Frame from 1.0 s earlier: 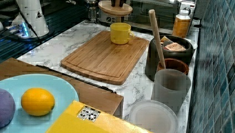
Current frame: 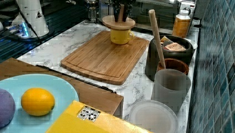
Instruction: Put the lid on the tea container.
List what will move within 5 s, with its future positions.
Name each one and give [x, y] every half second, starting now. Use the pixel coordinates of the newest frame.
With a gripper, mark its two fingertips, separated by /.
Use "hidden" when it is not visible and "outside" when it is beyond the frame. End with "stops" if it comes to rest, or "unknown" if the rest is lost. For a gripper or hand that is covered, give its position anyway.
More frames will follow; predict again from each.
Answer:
round wooden lid with handle: [119, 21] [123, 22] [127, 24] [139, 22] [155, 18] [168, 17] [165, 26] [163, 33] [166, 33] stops
robot gripper: [116, 21]/[124, 21] [121, 23]/[128, 23] [125, 24]/[132, 24] [136, 22]/[144, 21] [152, 18]/[161, 16] [165, 16]/[173, 14] [164, 25]/[171, 25] [165, 33]/[170, 35] [171, 35]/[174, 35] [181, 23]/[185, 22] [187, 15]/[192, 13]

